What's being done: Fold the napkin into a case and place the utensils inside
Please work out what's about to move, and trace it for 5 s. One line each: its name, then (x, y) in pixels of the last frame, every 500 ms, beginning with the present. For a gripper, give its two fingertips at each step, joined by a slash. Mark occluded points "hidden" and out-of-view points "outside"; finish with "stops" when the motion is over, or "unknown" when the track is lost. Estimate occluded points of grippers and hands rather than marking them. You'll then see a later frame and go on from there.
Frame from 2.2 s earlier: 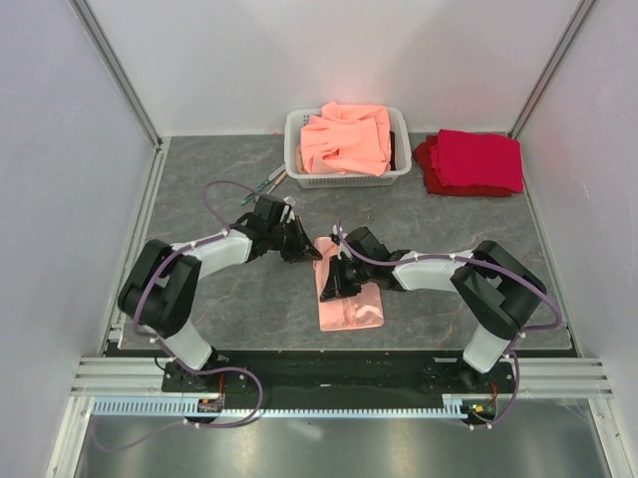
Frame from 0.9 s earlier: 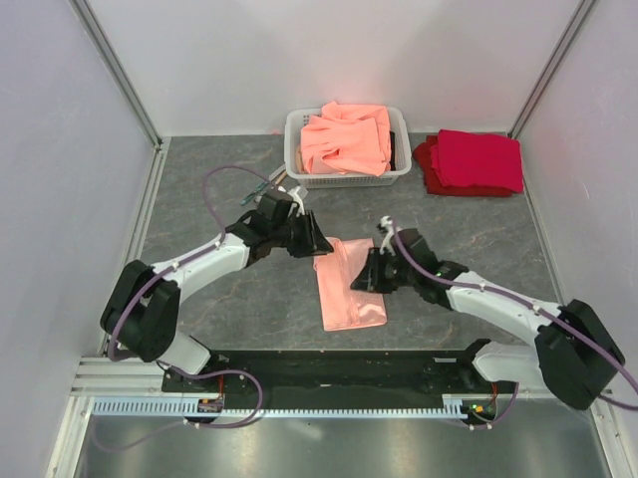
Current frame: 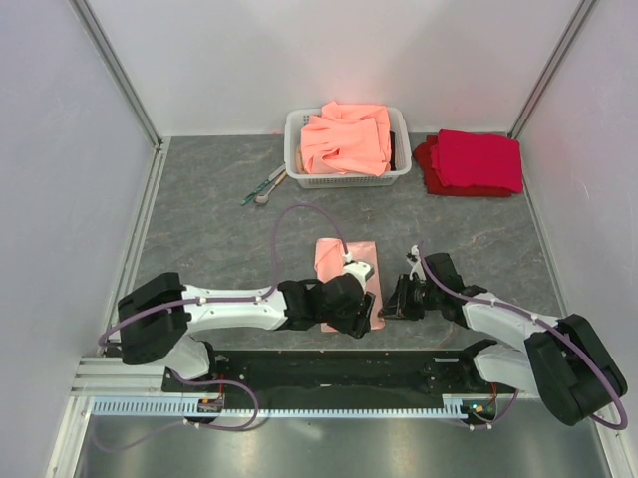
folded pink napkin: (350, 285) (349, 286) (349, 287) (347, 289) (344, 291) stops
robot's left gripper: (350, 318)/(369, 327) (374, 311)/(394, 323) (377, 318)/(390, 327) (378, 323)/(378, 323) (363, 318)/(363, 318) (364, 319)/(364, 319) (365, 319)/(365, 319) (362, 324)/(366, 326) (355, 322)/(373, 333) (348, 317)/(368, 329) (358, 320)/(358, 320)
robot's right gripper: (379, 315)/(381, 315) (395, 293)/(411, 303) (416, 282)/(433, 294) (405, 280)/(425, 294) (373, 280)/(391, 290) (363, 292)/(377, 301) (352, 306)/(366, 316) (354, 309)/(363, 317) (359, 315)/(360, 316) (358, 313)/(358, 313) (358, 309)/(361, 313)

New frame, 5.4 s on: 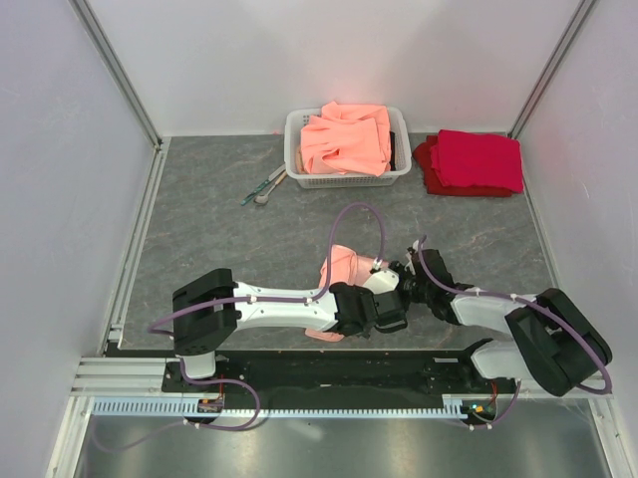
folded pink napkin: (347, 295) (346, 296) (345, 298) (347, 297) (349, 293) (355, 295) stops
robot's left gripper: (357, 320)/(357, 320) (357, 321)/(357, 321) (356, 323)/(364, 328) (347, 271)/(347, 271) (346, 276)/(346, 276) (352, 277)/(352, 277) (357, 274)/(357, 274) (365, 278)/(365, 278) (363, 279)/(363, 279) (354, 282)/(354, 282) (360, 289)/(360, 289)
robot's right gripper: (361, 296)/(370, 304) (361, 284)/(369, 292) (369, 290)/(370, 290) (372, 284)/(372, 284) (372, 283)/(372, 283) (370, 277)/(370, 277) (378, 280)/(378, 280) (371, 277)/(371, 277) (363, 282)/(363, 282) (363, 280)/(363, 280) (360, 275)/(360, 275)

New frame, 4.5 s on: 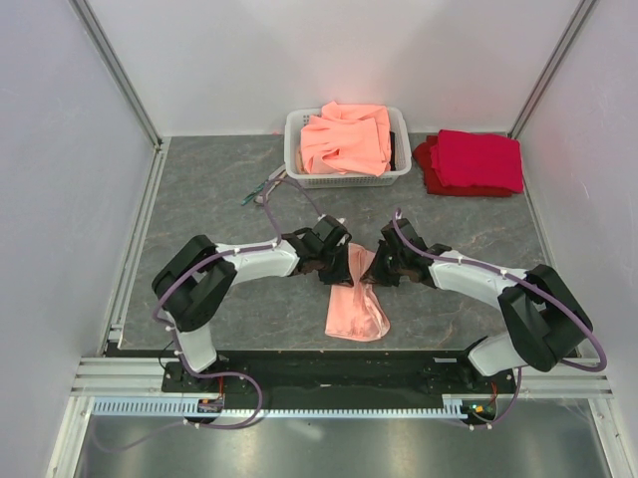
folded pink napkin: (356, 297) (360, 295) (359, 294) (362, 294) (361, 294) (355, 292) (347, 289) stops
robot's left gripper: (353, 284)/(353, 284) (360, 289)/(360, 289) (352, 285)/(352, 285) (348, 288)/(348, 288) (343, 287)/(343, 287) (327, 262)/(327, 262) (318, 251)/(318, 251) (317, 255)/(317, 255) (305, 258)/(305, 258) (311, 255)/(311, 255) (312, 253)/(312, 253)
robot's right gripper: (363, 279)/(363, 279) (359, 275)/(359, 275) (359, 277)/(359, 277) (353, 277)/(353, 277) (350, 278)/(352, 279) (342, 276)/(349, 275) (335, 282)/(346, 278) (324, 269)/(346, 261) (315, 275)/(334, 266) (320, 259)/(345, 253) (325, 252)/(352, 249)

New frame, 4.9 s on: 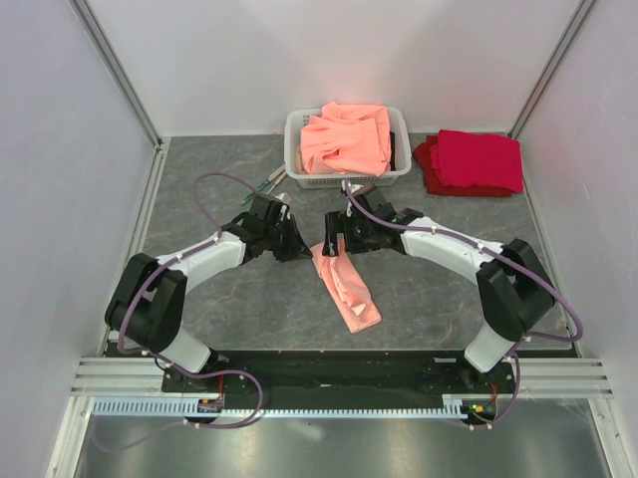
folded pink napkin: (346, 288) (346, 288) (346, 288) (345, 288) (345, 290) (346, 293) (346, 293) (347, 295) (344, 298) stops
robot's left gripper: (312, 255)/(312, 255) (313, 255)/(313, 255) (314, 256)/(314, 256) (324, 251)/(330, 249) (318, 250)/(323, 249) (319, 261)/(328, 262) (322, 261)/(325, 261) (325, 260)/(325, 260) (322, 265)/(322, 265) stops
robot's right gripper: (325, 252)/(352, 249) (323, 254)/(345, 250) (325, 253)/(337, 251) (332, 255)/(332, 255) (339, 260)/(339, 260) (338, 260)/(338, 260) (337, 260)/(337, 260) (336, 263)/(336, 263) (324, 272)/(324, 272) (322, 273)/(326, 273) (328, 272)/(333, 272)

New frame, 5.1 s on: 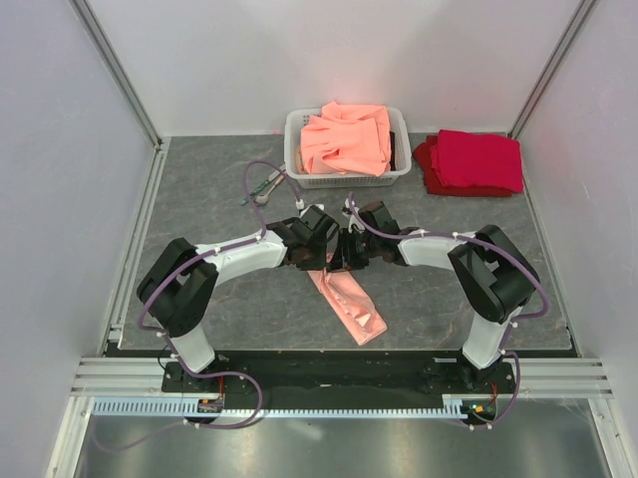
robot's right gripper: (329, 269)/(331, 270) (320, 276)/(320, 276) (325, 273)/(331, 273) (328, 271)/(330, 271) (313, 278)/(313, 278) (327, 270)/(330, 270) (322, 270)/(322, 270) (308, 277)/(308, 277) (320, 268)/(320, 268) (305, 278)/(305, 278) (320, 269)/(323, 269)

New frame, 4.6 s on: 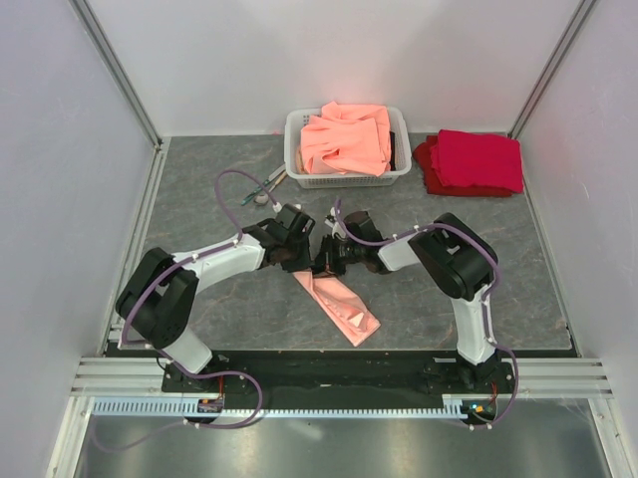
folded pink napkin: (338, 304) (339, 294) (340, 288) (343, 288) (345, 293) (346, 294) (345, 294) (342, 295) (341, 295) (340, 295) (335, 297)
robot's left gripper: (312, 268)/(312, 268) (316, 257)/(316, 257) (311, 248)/(322, 247) (316, 288)/(319, 288) (328, 297)/(330, 297) (326, 295)/(334, 294) (329, 300)/(331, 300) (326, 295)/(331, 294) (340, 266)/(340, 266) (336, 271)/(336, 271) (323, 267)/(323, 267)
robot's right gripper: (305, 277)/(305, 277) (328, 263)/(333, 263) (347, 284)/(353, 284) (355, 287)/(362, 286) (343, 306)/(350, 305) (347, 302)/(355, 301) (346, 305)/(351, 304) (342, 319)/(344, 319) stops

